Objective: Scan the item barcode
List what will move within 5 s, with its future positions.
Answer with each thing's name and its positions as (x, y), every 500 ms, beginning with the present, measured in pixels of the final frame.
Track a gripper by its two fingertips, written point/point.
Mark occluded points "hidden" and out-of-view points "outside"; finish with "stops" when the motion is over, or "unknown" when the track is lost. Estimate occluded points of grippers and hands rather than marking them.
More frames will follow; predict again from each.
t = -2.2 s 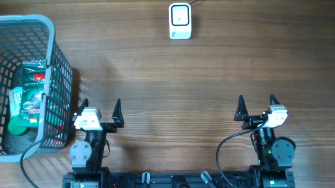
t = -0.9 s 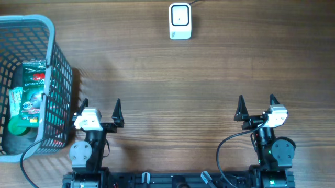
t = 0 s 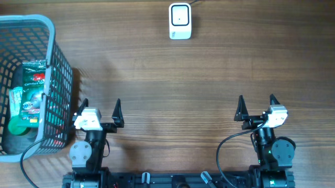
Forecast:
robot's left gripper: (89, 99)/(117, 100) (89, 99)/(117, 100) (89, 99)/(117, 100) (90, 98)/(118, 100) (92, 81)/(122, 86) (71, 56)/(103, 49) outside (8, 122)/(5, 90) (33, 131)/(32, 103) (38, 131)/(37, 104) (52, 94)/(53, 93)

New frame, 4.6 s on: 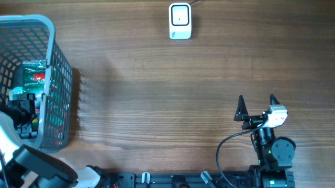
green 3M glove packet: (38, 94) (40, 89) (31, 76) (34, 69) (79, 84) (99, 82) (175, 92) (208, 111) stops
robot's left gripper: (38, 128)/(37, 101) (52, 93)/(52, 92) outside (44, 91)/(44, 91) (79, 105)/(79, 105) (93, 96)/(93, 96) (161, 97)/(161, 97) (182, 113)/(188, 113) (157, 103)/(180, 101) (90, 70)/(121, 62) outside/(1, 49)

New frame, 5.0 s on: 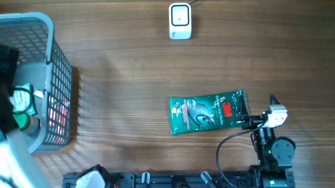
jar with green lid: (23, 122) (23, 122) (23, 122) (23, 123) (24, 123) (10, 105) (41, 70) (116, 72) (157, 85) hidden (164, 87)
robot's left gripper: outside/(1, 49) (4, 123)/outside (18, 129)/(15, 103) (21, 134)/(20, 109) (27, 134)/(27, 121) (15, 120)/(14, 105) (22, 79)/(22, 60) (119, 72)/(132, 61) (154, 89)/(166, 83) (158, 98)/(165, 85) (158, 80)/(175, 83)

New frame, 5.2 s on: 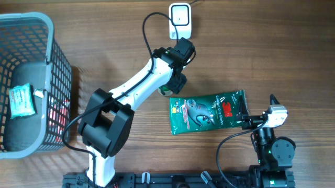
small red and white box: (54, 113) (54, 113) (54, 113) hidden hidden (54, 113) (54, 113) (54, 113) hidden hidden (59, 67)
robot's left gripper: (160, 75)/(176, 86) (153, 63)/(169, 82) (124, 52)/(159, 62) (26, 84)/(47, 53) outside (12, 111)/(13, 80) (44, 124)/(45, 98) (48, 128)/(49, 103) (52, 131)/(53, 115) (28, 111)/(28, 97) (63, 77)/(65, 64)

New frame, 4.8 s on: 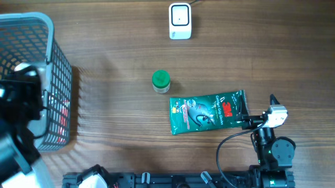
small red and white box: (24, 70) (110, 61) hidden hidden (135, 105) stops
robot's left gripper: (39, 84)/(38, 69) (110, 74)/(119, 64) (132, 87)/(144, 80) (132, 100)/(147, 92) (121, 87)/(145, 72) (40, 49)/(70, 24) outside outside (31, 96)/(34, 68) (37, 103)/(43, 78) (44, 112)/(46, 88)

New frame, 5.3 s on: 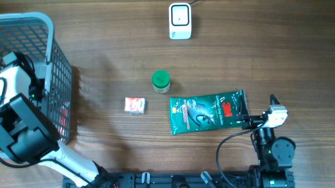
slim green and white pack: hidden hidden (43, 102) hidden hidden hidden (30, 76) (114, 70) (174, 80) (202, 90) (202, 90)
robot's left gripper: (47, 111)/(49, 94) (49, 108)/(50, 100) (33, 95)/(32, 85) (36, 107)/(36, 81) (48, 112)/(51, 94) (42, 101)/(43, 97) (21, 76)/(21, 71) (109, 63)/(111, 61) (176, 74)/(180, 73) (200, 88)/(208, 91) (185, 47)/(213, 52)

